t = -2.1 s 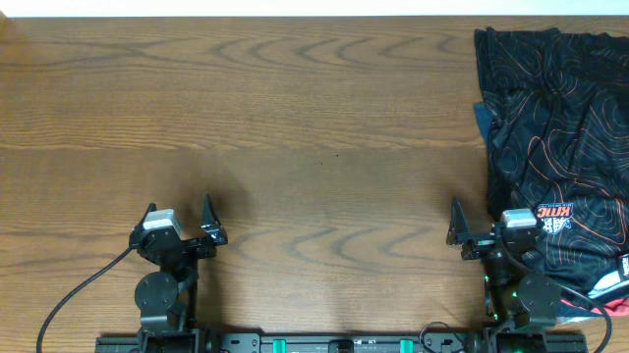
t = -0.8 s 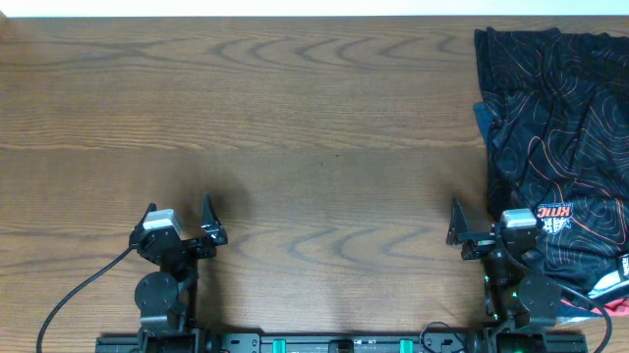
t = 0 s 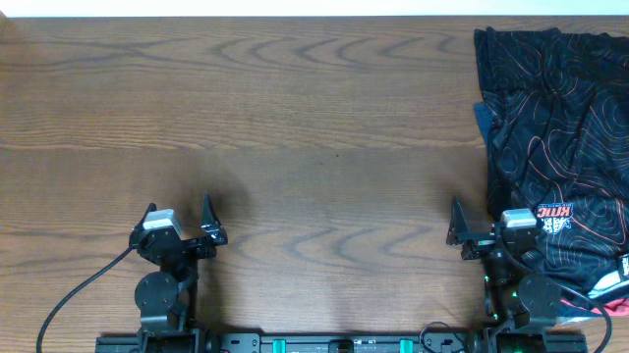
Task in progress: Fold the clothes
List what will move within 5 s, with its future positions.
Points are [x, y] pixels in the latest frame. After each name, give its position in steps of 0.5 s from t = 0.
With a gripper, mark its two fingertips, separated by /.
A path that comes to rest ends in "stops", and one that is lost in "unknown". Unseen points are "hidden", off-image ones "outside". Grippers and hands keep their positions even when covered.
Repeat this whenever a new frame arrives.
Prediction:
black patterned jersey: [558, 162] [558, 162] [558, 162] [558, 162] [558, 162] [555, 161] [547, 158] [538, 160] [528, 167] [517, 175] [517, 175]
robot's left gripper: [156, 204]/[207, 195] [162, 204]/[212, 197] [163, 217]/[215, 210] [176, 219]/[225, 212] [178, 219]/[227, 213] [178, 219]/[227, 213] [178, 219]/[227, 212] [178, 219]/[227, 212] [178, 219]/[227, 212] [191, 218]/[235, 204] [195, 226]/[238, 211]
robot's right gripper: [456, 199]/[510, 194] [455, 199]/[508, 195] [463, 201]/[516, 205] [463, 200]/[514, 206] [492, 217]/[512, 219] [513, 213]/[513, 213] [471, 175]/[471, 175] [355, 186]/[355, 185] [355, 183]/[376, 176] [383, 207]/[414, 198] [373, 226]/[373, 226]

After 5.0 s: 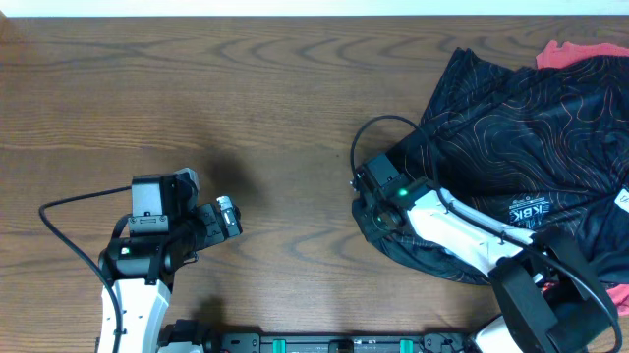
black patterned jersey: [517, 175] [496, 167] [482, 175] [482, 175] [480, 175] [418, 175] [357, 175] [313, 175] [313, 175] [313, 175] [310, 167]
robot's left gripper: [195, 226]/[238, 211] [195, 226]/[239, 211] [208, 215]/[249, 202] [278, 200]/[315, 200] [330, 210]/[335, 210] [224, 149]/[227, 148] [210, 222]/[244, 198] [254, 233]/[269, 226] [246, 239]/[265, 227] [262, 228]/[263, 227] [192, 185]/[196, 181]
robot's right gripper: [372, 224]/[372, 224] [302, 194]/[307, 191] [364, 182]/[400, 175] [442, 179]/[486, 184] [446, 183]/[491, 189] stops

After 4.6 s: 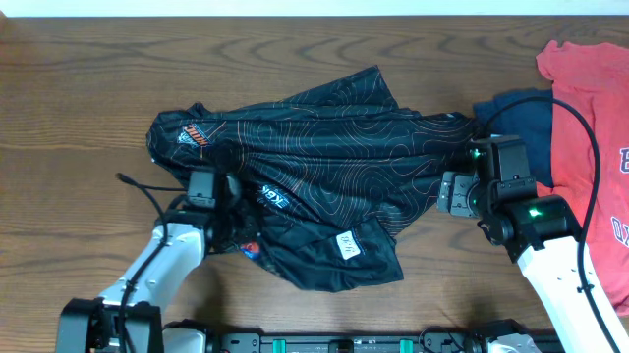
black patterned jersey: [313, 175] [309, 166] [307, 159] [307, 159] [304, 162] [299, 170] [300, 174] [308, 173] [326, 164] [344, 155] [373, 178]
robot's left gripper: [257, 226]/[258, 226] [189, 199]/[202, 187] [213, 213]/[236, 195] [250, 215]/[271, 197] [253, 238]/[254, 238] [219, 262]/[220, 261] [217, 264]/[218, 263] [216, 263]/[217, 263] [215, 228]/[216, 228] [171, 159]/[172, 158] [127, 151]/[128, 151]
robot's right gripper: [445, 185]/[493, 191] [445, 185]/[493, 190] [445, 184]/[493, 189] [445, 184]/[493, 190] [445, 185]/[493, 191] [438, 196]/[489, 202] [430, 207]/[473, 225] [443, 198]/[448, 200] [466, 165]/[466, 165] [571, 103]/[571, 103] [610, 92]/[610, 92]

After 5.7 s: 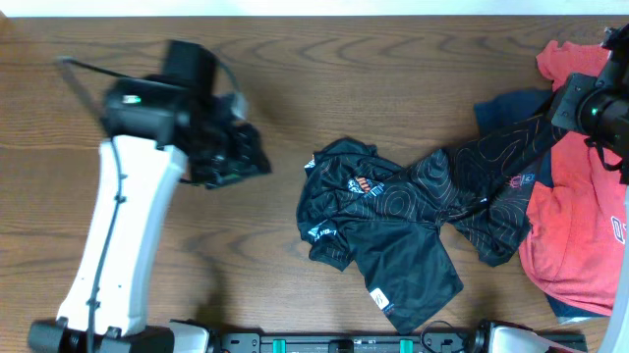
black patterned jersey: [413, 211] [413, 211] [413, 211] [417, 204] [398, 191] [378, 178] [360, 137] [323, 75] [316, 48] [326, 120] [329, 151]
robot's left gripper: [250, 177]/[278, 171] [340, 246]/[371, 246] [365, 258]/[395, 256] [370, 235]/[371, 235] [270, 161]/[271, 161] [181, 167]/[183, 166] [202, 81]/[204, 80] outside [179, 88]/[180, 88] [218, 238]/[219, 237] [219, 248]/[220, 248]
robot's right gripper: [571, 96]/[571, 96] [571, 98]/[571, 98] [571, 98]/[571, 98] [572, 99]/[572, 99] [561, 103]/[561, 103] [617, 99]/[617, 99] [557, 47]/[557, 47] outside [528, 45]/[528, 45] [507, 177]/[507, 177] [498, 200]/[498, 200]

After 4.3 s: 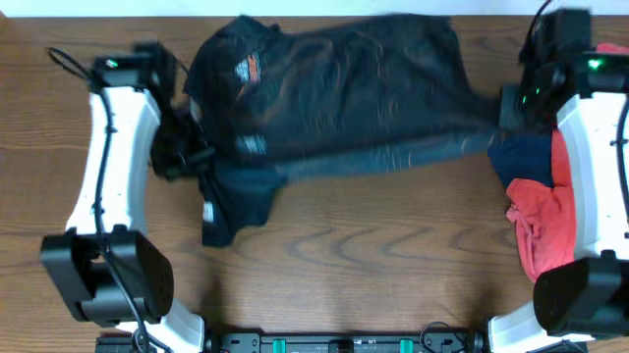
black patterned jersey: [324, 108] [327, 138] [330, 151] [332, 142] [332, 142] [332, 142] [332, 143] [331, 143] [334, 168] [337, 185] [339, 186]
robot's left gripper: [212, 184]/[213, 183] [220, 264]/[221, 264] [219, 197]/[220, 196] [222, 163]/[223, 162] [194, 182]/[217, 166] [181, 212]/[208, 195] [196, 217]/[197, 216] [196, 220]/[198, 219] [188, 245]/[189, 245] [183, 256]/[193, 247] [184, 225]/[206, 211]
robot's right gripper: [516, 130]/[516, 130] [497, 217]/[497, 217] [493, 154]/[493, 154] [475, 138]/[480, 139] [475, 146]/[490, 151] [470, 174]/[485, 178] [469, 181]/[483, 186] [464, 171]/[490, 178] [487, 206]/[487, 206] [494, 229]/[502, 233] [484, 213]/[509, 226]

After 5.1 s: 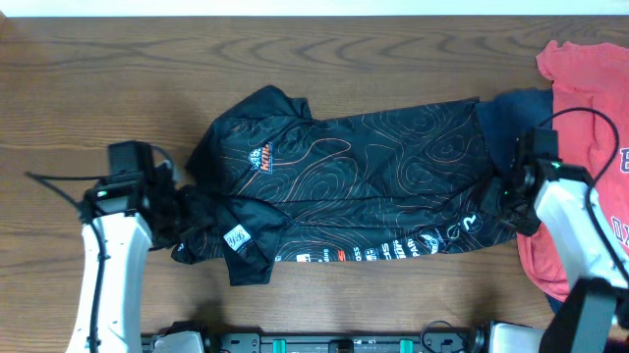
robot's left gripper: [194, 226]/[217, 212] [238, 257]/[253, 248] [255, 211]/[256, 211] [219, 209]/[220, 209] [210, 245]/[225, 234] [196, 216]/[213, 205] [197, 223]/[214, 211] stops
robot's right gripper: [485, 207]/[513, 222] [486, 205]/[514, 219] [485, 205]/[514, 219] [485, 202]/[514, 217] [485, 202]/[515, 217] [483, 171]/[507, 181] [479, 186]/[494, 192] [487, 182]/[489, 183] [493, 145]/[502, 149] [504, 150]/[504, 150] [534, 160]/[534, 160]

